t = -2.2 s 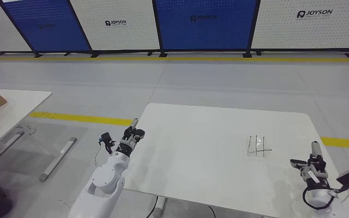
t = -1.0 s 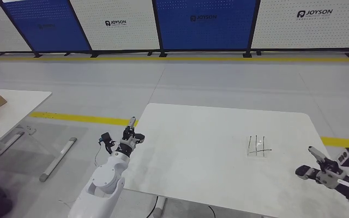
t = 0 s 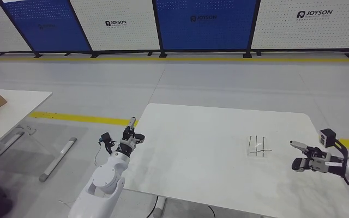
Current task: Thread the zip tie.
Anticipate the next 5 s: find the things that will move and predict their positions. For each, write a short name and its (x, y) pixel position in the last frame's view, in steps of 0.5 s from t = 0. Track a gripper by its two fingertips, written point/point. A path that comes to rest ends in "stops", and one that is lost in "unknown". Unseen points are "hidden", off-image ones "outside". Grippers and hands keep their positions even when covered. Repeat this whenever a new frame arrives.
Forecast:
black zip tie: (260, 151) (260, 151) (260, 151) (260, 151) (260, 151) (260, 151) (260, 151) (260, 151) (263, 149) (266, 144) (256, 146)
robot's right gripper: (292, 142)/(292, 164) (273, 138)/(283, 155) (269, 140)/(280, 156) (267, 140)/(278, 153) (264, 141)/(275, 153) (262, 138)/(274, 153) (265, 142)/(272, 153) (266, 147)/(269, 151) (268, 149)/(268, 149) (273, 144)/(273, 144) (269, 148)/(269, 148)

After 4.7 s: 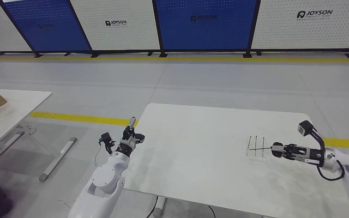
black zip tie: (262, 149) (252, 144) (238, 140) (225, 138) (222, 138) (210, 137) (204, 136) (198, 137) (196, 137) stops
robot's left gripper: (140, 134)/(133, 116) (140, 134)/(133, 116) (140, 134)/(133, 116) (152, 131)/(148, 114) (164, 135)/(164, 118) (183, 143)/(187, 126) (187, 144)/(190, 127) (191, 146)/(193, 129) (195, 145)/(193, 127) (199, 144)/(197, 129) (198, 135)/(198, 135)
robot's right gripper: (270, 148)/(270, 148) (261, 144)/(261, 144) (243, 139)/(243, 139) (234, 138)/(234, 138) (230, 138)/(230, 138) (212, 135)/(212, 136) (210, 136)/(210, 136) (205, 138)/(205, 138) (202, 138)/(202, 138) stops

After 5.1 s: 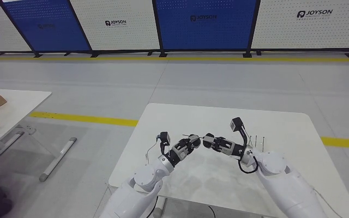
robot's right gripper: (202, 138)/(202, 138) (202, 140)/(202, 140) (214, 131)/(212, 143) (216, 131)/(215, 144) (223, 142)/(233, 155) (226, 147)/(235, 159) (246, 131)/(269, 143) (245, 130)/(269, 142) (242, 132)/(267, 144) (244, 137)/(271, 136) (243, 139)/(269, 139)

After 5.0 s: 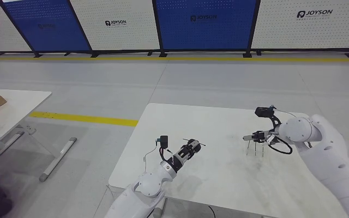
robot's right gripper: (243, 139)/(269, 139) (246, 140)/(266, 143) (248, 142)/(263, 146) (249, 144)/(261, 147) (250, 145)/(261, 148) (250, 146)/(260, 149) (251, 146)/(259, 149) (250, 145)/(259, 148) (248, 142)/(260, 145) (247, 134)/(259, 137) (245, 129)/(258, 128)

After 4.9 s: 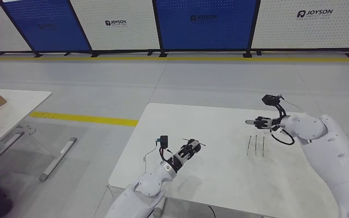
black zip tie: (194, 142) (194, 142) (194, 142) (193, 141) (192, 139) (192, 135) (192, 130) (191, 128) (191, 127) (196, 134) (199, 135)
robot's left gripper: (198, 140)/(199, 140) (198, 140)/(199, 140) (198, 140)/(199, 140) (198, 140)/(199, 140) (199, 140)/(199, 139) (196, 131)/(196, 131) (197, 129)/(196, 129) (196, 122)/(196, 122) (198, 124)/(198, 124) (202, 131)/(203, 131) (203, 134)/(203, 134)
robot's right gripper: (245, 122)/(257, 123) (245, 141)/(263, 136) (240, 139)/(266, 137) (239, 140)/(262, 138) (241, 143)/(261, 139) stops

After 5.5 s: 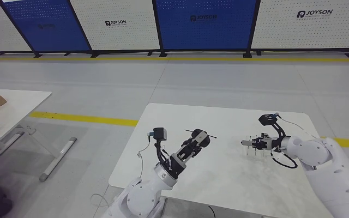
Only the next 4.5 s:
robot's right gripper: (241, 143)/(261, 139) (244, 140)/(264, 136) (246, 149)/(267, 145) (242, 146)/(263, 145) (240, 140)/(263, 143) (238, 137)/(263, 141) (244, 138)/(268, 144) (249, 141)/(262, 145) (252, 144)/(259, 147) (250, 144)/(260, 147)

